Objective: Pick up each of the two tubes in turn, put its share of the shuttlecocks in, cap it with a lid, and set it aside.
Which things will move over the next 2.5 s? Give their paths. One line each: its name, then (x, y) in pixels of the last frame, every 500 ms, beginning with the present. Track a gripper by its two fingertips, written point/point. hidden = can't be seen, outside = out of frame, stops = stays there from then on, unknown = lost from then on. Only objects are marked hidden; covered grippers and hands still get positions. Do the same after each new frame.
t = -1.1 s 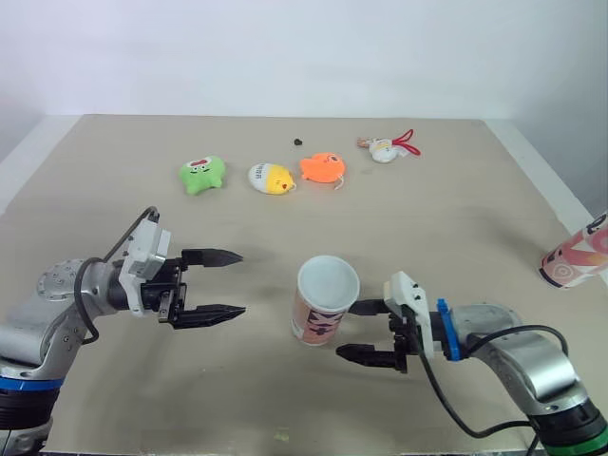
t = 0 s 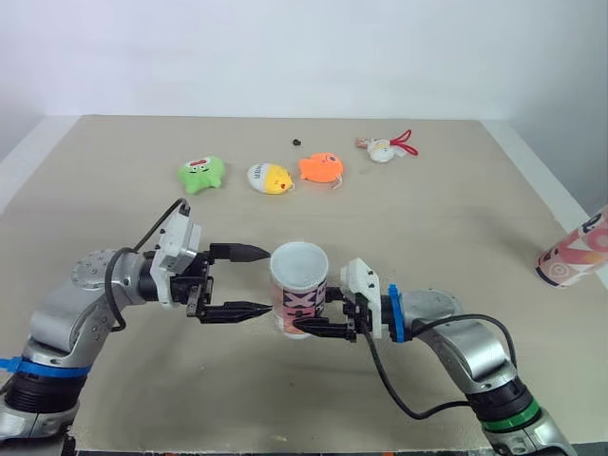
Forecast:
pink patterned tube with white lid: (299, 292) (417, 230) (489, 219) (504, 220) (501, 218) (497, 217)
left gripper: (271, 256)/(273, 308) (303, 246)/(309, 295) (324, 225)/(339, 268) (317, 220)/(336, 258) (293, 227)/(312, 262) (270, 234)/(289, 266)
right gripper: (292, 323)/(306, 294) (395, 256)/(416, 244) (459, 240)/(484, 234) (463, 252)/(490, 246) (443, 272)/(472, 264) (424, 293)/(454, 282)

